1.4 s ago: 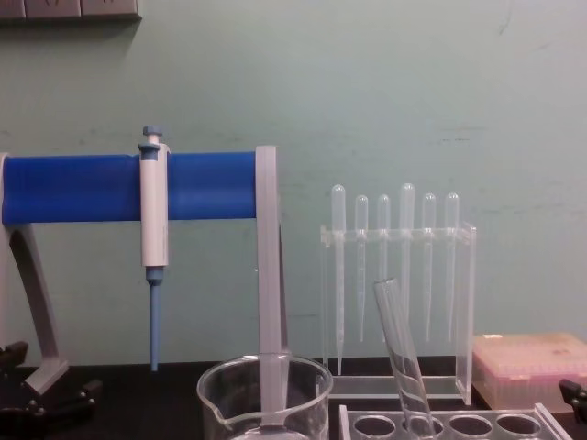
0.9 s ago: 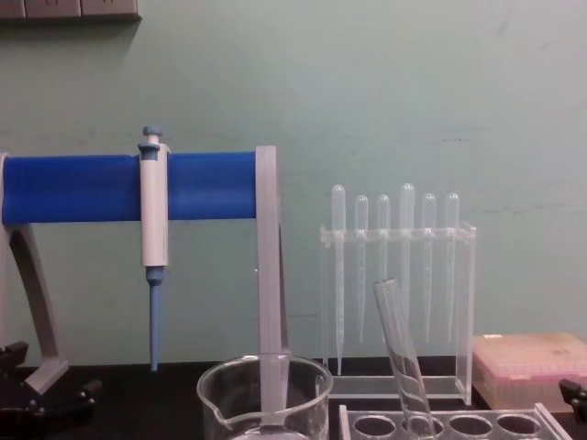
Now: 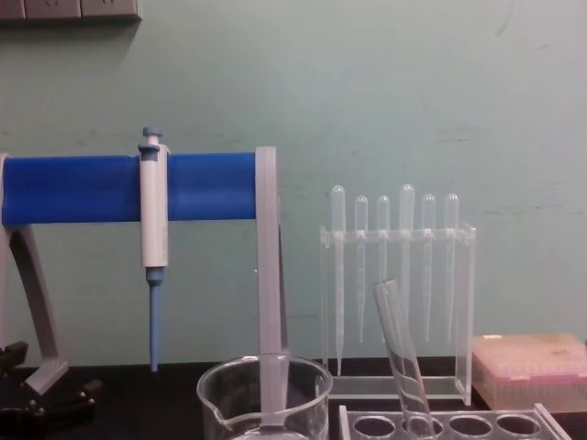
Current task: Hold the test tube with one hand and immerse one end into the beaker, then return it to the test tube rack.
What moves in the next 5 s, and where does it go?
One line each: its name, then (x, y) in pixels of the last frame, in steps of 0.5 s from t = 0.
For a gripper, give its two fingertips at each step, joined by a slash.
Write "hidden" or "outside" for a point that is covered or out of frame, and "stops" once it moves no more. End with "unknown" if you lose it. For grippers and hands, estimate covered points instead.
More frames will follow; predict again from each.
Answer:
glass test tube: (412, 391) (412, 391) (412, 391) (412, 389) (411, 383) (430, 242) stops
robot's right gripper: outside (452, 371)/(503, 323) (377, 381)/(430, 339) (369, 375)/(401, 349) (381, 346)/(394, 337) (408, 186)/(423, 183) stops

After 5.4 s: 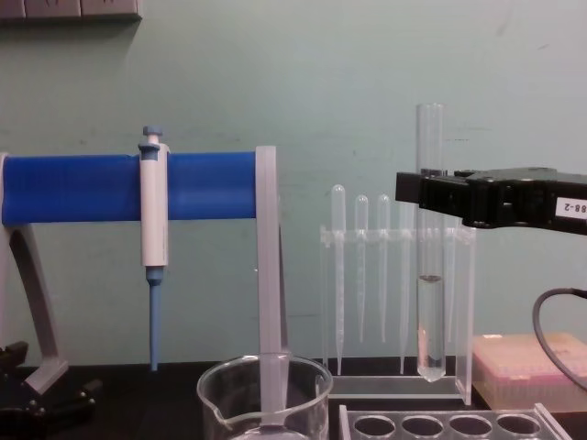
glass test tube: (431, 243) (431, 243) (431, 243) (431, 243) (431, 243) (345, 238) (273, 256) (262, 352) (267, 376) stops
robot's right gripper: (407, 189)/(422, 185) (407, 189)/(422, 185) (407, 189)/(422, 185) (407, 189)/(422, 185) (407, 189)/(422, 185) (321, 170)/(338, 166) (245, 202)/(263, 197) (235, 316)/(253, 307) (245, 336)/(262, 327) stops

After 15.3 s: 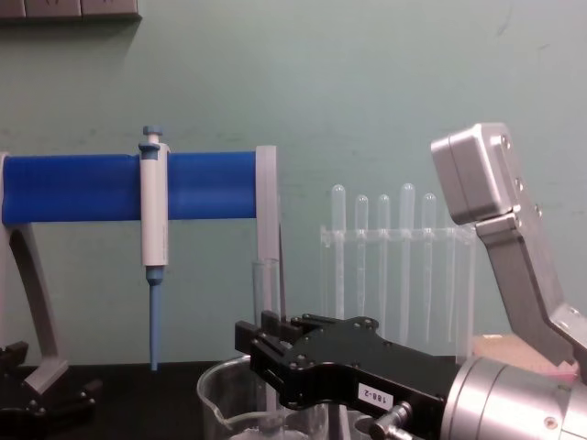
glass test tube: (269, 378) (269, 378) (269, 374) (283, 303) (325, 224) (384, 277) (429, 329) (419, 370) (408, 396) stops
robot's right gripper: (245, 335)/(262, 326) (245, 335)/(262, 326) (245, 335)/(262, 326) (252, 250)/(270, 243) (338, 133)/(356, 129) (410, 226)/(426, 221) (405, 280)/(421, 273) (391, 337)/(407, 327) (386, 374)/(416, 349) (520, 393)/(584, 351) outside

